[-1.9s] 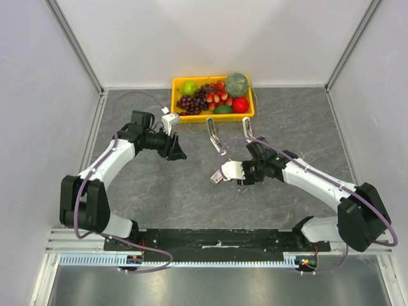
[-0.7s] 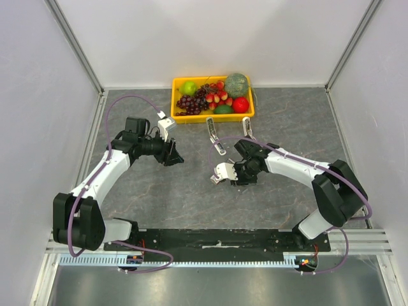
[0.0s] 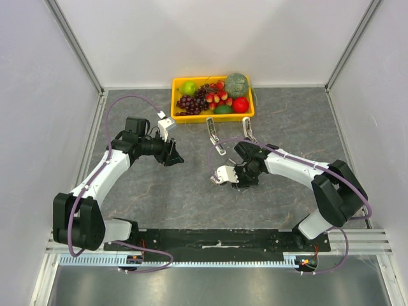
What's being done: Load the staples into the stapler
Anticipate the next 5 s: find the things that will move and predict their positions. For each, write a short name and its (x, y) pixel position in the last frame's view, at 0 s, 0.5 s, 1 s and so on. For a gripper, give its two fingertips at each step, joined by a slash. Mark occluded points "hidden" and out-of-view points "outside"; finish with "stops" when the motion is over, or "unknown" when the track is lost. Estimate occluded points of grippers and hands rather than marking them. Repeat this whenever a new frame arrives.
small metal staple strip: (246, 185) hidden hidden hidden (246, 186) (245, 188) (244, 189) (244, 188) (244, 185) (245, 182) (251, 163)
robot's right gripper: (243, 189)/(241, 184) (244, 192)/(242, 187) (246, 194)/(244, 191) (246, 193)/(245, 186) (241, 188)/(243, 180) (243, 193)/(246, 185) (243, 194)/(246, 187) (243, 193)/(246, 187) (244, 189)/(245, 188) (244, 186)/(244, 184) (253, 145)/(254, 144)

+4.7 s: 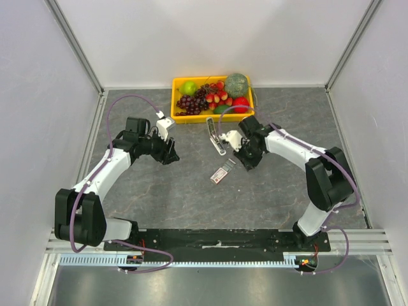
small metal staple strip: (249, 169) (254, 157) (259, 144) (260, 144) (261, 144) (260, 147) (255, 152) (250, 154) (246, 154) stops
robot's left gripper: (172, 152)/(179, 158) (171, 152)/(179, 158) (171, 151)/(179, 158) (172, 152)/(179, 158) (172, 152)/(179, 158) (174, 152)/(180, 159) (193, 142)/(199, 148) (228, 142)/(233, 145) (235, 147)/(240, 148) stops
robot's right gripper: (247, 169)/(248, 168) (256, 140)/(257, 139) (256, 145)/(257, 144) (259, 144)/(260, 143) (259, 144)/(260, 144) (259, 147)/(259, 146) (250, 152)/(250, 151) (243, 159)/(243, 157) (242, 154)/(243, 153) (243, 151)/(243, 150) (243, 151)/(243, 149)

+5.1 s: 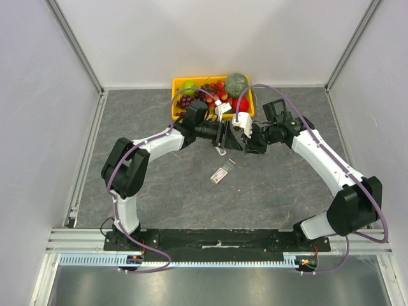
small metal staple strip: (245, 152) (246, 152) (246, 152) (246, 152) (246, 152) (246, 152) (248, 151) (257, 149) (262, 147) stops
robot's left gripper: (238, 148)/(242, 149) (238, 148)/(242, 149) (238, 149)/(242, 150) (238, 149)/(242, 150) (238, 149)/(241, 150) (237, 148)/(241, 149) (230, 143)/(236, 143) (195, 127)/(202, 129) (179, 134)/(188, 138) (178, 137)/(187, 141) (178, 137)/(187, 142)
robot's right gripper: (243, 151)/(243, 149) (243, 151)/(244, 149) (244, 151)/(244, 149) (244, 151)/(244, 149) (244, 151)/(244, 149) (243, 151)/(244, 149) (244, 152)/(244, 150) (254, 147)/(255, 146) (261, 147)/(261, 146) stops

